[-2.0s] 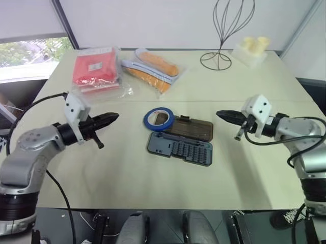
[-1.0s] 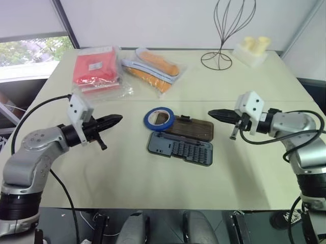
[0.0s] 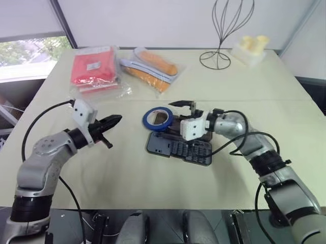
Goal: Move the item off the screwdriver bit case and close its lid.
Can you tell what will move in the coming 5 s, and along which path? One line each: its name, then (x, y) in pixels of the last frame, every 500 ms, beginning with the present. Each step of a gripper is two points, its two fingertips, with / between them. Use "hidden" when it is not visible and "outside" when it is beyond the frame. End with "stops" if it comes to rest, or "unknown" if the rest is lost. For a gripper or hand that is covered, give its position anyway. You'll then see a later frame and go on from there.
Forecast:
blue tape roll: (158, 119) (157, 119) (153, 118) (151, 113) (205, 65) (292, 115) (301, 124) (296, 131) hidden hidden (301, 134)
left gripper: (122, 116)/(122, 117) (121, 117)/(120, 119) (120, 116)/(120, 118) (120, 117)/(119, 118) (120, 118)/(119, 120) (123, 116)/(123, 118) (124, 117)/(123, 118) (124, 117)/(123, 119) (126, 117)/(126, 118) (127, 120)/(127, 122) (127, 121)/(126, 123)
right gripper: (168, 104)/(167, 127) (165, 104)/(164, 126) (158, 108)/(155, 129) (158, 114)/(158, 117) (210, 71)/(211, 73) (295, 115)/(293, 118) (308, 119)/(301, 125) (304, 105)/(278, 121) (246, 99)/(228, 93) (222, 111)/(200, 118) (212, 130)/(200, 130)

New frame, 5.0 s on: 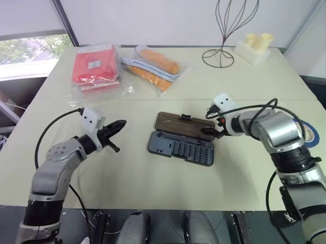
screwdriver bit case with translucent lid: (182, 139) (182, 139) (202, 159) (200, 160) (196, 161) (195, 167) (194, 170) stops
left gripper: (127, 121)/(126, 123) (127, 121)/(126, 123) (126, 121)/(126, 123) (126, 121)/(125, 123) (127, 121)/(126, 123) (127, 121)/(126, 123) (127, 121)/(126, 123) (127, 121)/(126, 123) (127, 122)/(127, 123) (133, 125)/(133, 127) (159, 145)/(159, 147)
right gripper: (212, 130)/(200, 130) (206, 131)/(205, 129) (210, 128)/(209, 127) (212, 133)/(211, 131) (213, 139)/(212, 137) (215, 146)/(214, 145) (212, 148)/(212, 146) (212, 148)/(212, 146) (214, 148)/(213, 147) (217, 142)/(210, 143) (218, 121)/(202, 124)

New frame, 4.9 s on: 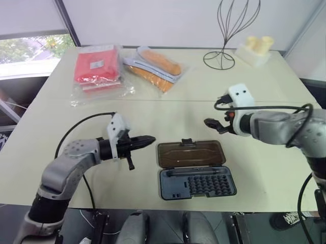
blue tape roll: hidden (299, 135) (299, 135) hidden (299, 135) (298, 135) (297, 134) (294, 133) (290, 132) (287, 131) (287, 131)
screwdriver bit case with translucent lid: (195, 170) (194, 170) (194, 170) (194, 170) (194, 170) (194, 170) (194, 170) (193, 169) (190, 168) (188, 167) (187, 166)
left gripper: (155, 138)/(155, 139) (170, 170)/(170, 171) (168, 185)/(168, 186) (172, 188)/(172, 189) (176, 185)/(176, 187) (177, 185)/(176, 186) (176, 185)/(176, 186) (176, 184)/(175, 185) (175, 183)/(175, 184) (173, 183)/(172, 184) (164, 183)/(164, 184)
right gripper: (220, 121)/(204, 121) (210, 122)/(195, 134) (210, 121)/(197, 139) (210, 120)/(202, 142) (207, 123)/(197, 143) (203, 127)/(192, 142) (201, 131)/(193, 142) (198, 134)/(193, 142) (194, 137)/(191, 142) (191, 139)/(190, 142) (188, 139)/(187, 142)

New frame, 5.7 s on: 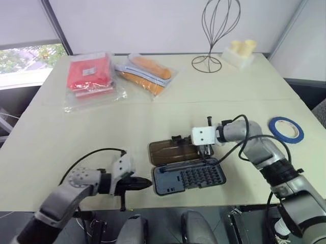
blue tape roll: (286, 130) (291, 130) (292, 131) (297, 134) (297, 134) (297, 134) hidden (297, 134) hidden hidden (297, 134)
screwdriver bit case with translucent lid: (186, 164) (184, 154) (182, 155) (184, 156) (185, 156) (186, 155) (187, 156) (188, 161) (190, 166) stops
left gripper: (152, 183)/(152, 185) (119, 162)/(118, 163) (128, 140)/(128, 141) (146, 138)/(146, 139) (160, 143)/(160, 144) (166, 141)/(166, 143) (168, 140)/(168, 142) (173, 145)/(172, 146) (177, 155)/(176, 157) (177, 159)/(176, 160) (173, 143)/(173, 144)
right gripper: (184, 138)/(184, 141) (186, 128)/(186, 131) (188, 124)/(188, 127) (188, 124)/(188, 127) (189, 123)/(189, 128) (201, 113)/(199, 130) (225, 96)/(218, 121) (245, 85)/(233, 111) (245, 94)/(233, 120) (235, 115)/(225, 137) (209, 148)/(206, 155)

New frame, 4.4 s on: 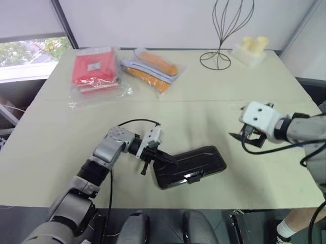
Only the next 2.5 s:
blue tape roll: hidden (297, 134) (297, 134) (297, 134) (294, 134) (287, 134)
screwdriver bit case with translucent lid: (190, 167) (190, 167) (191, 167) (189, 165) (187, 164) (185, 163)
left gripper: (178, 162)/(177, 164) (174, 146)/(173, 148) (178, 140)/(178, 141) (186, 147)/(185, 148) stops
right gripper: (240, 109)/(229, 133) (215, 141)/(210, 151) (199, 178)/(198, 181) (192, 181)/(192, 182) (189, 177)/(189, 179) (187, 175)/(187, 176)

